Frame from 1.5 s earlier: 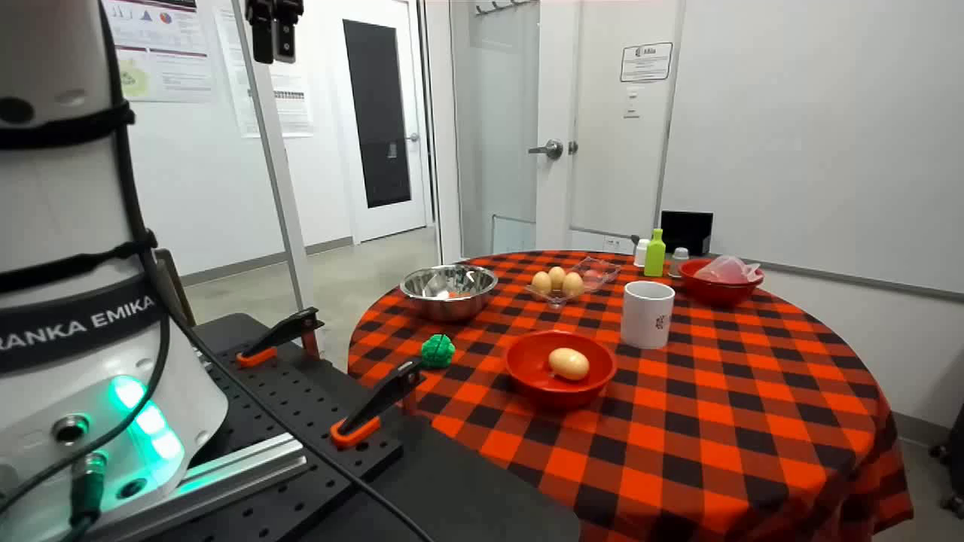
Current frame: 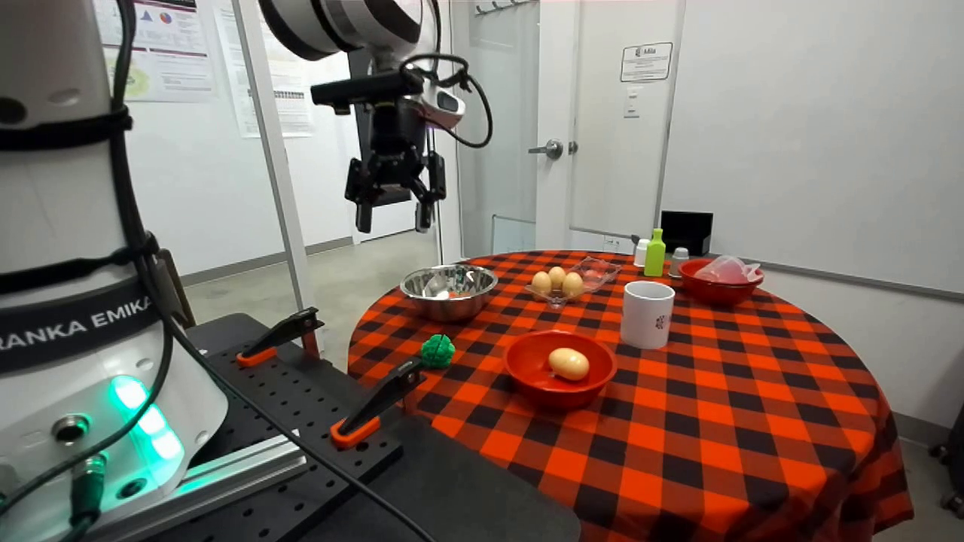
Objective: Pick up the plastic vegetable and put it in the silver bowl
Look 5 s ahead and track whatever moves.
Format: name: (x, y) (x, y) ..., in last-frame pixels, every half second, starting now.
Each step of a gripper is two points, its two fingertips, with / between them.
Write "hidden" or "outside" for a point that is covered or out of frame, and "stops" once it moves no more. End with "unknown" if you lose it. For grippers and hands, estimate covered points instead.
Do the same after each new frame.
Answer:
green plastic vegetable: (437, 352) (437, 352) (437, 352) (435, 352) (429, 349) (428, 349) (427, 349) (426, 349) (424, 349) (425, 340) (426, 304)
gripper: (423, 233)/(370, 234) (445, 289)/(389, 283) (450, 326)/(395, 318) (450, 343)/(397, 336) (446, 355)/(394, 349) (446, 356)/(394, 351) (449, 353)/(398, 348) (449, 353)/(400, 350) (439, 360)/(409, 359) (441, 357)/(410, 355) (444, 312)/(411, 310)

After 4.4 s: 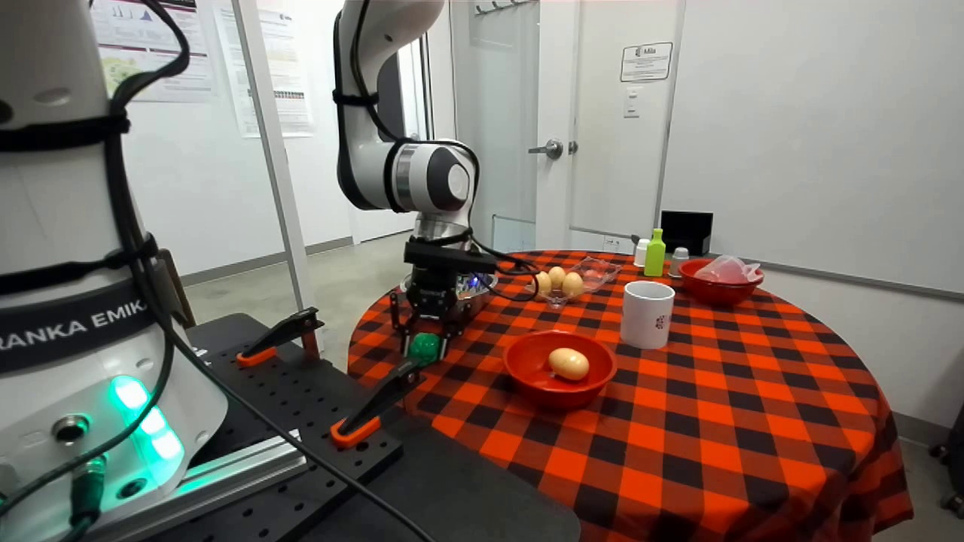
green plastic vegetable: (425, 348) (426, 310) (425, 285) (424, 261) (423, 245) (423, 266) (436, 273) (440, 288) stops
gripper: (440, 360)/(409, 358) (445, 325)/(413, 322) (437, 262)/(404, 262) (437, 236)/(406, 238) (439, 253)/(411, 255) (437, 273)/(411, 274) (450, 279)/(426, 281) (457, 284)/(431, 286) (463, 282)/(424, 284) (466, 268)/(427, 272) (461, 248)/(422, 253)

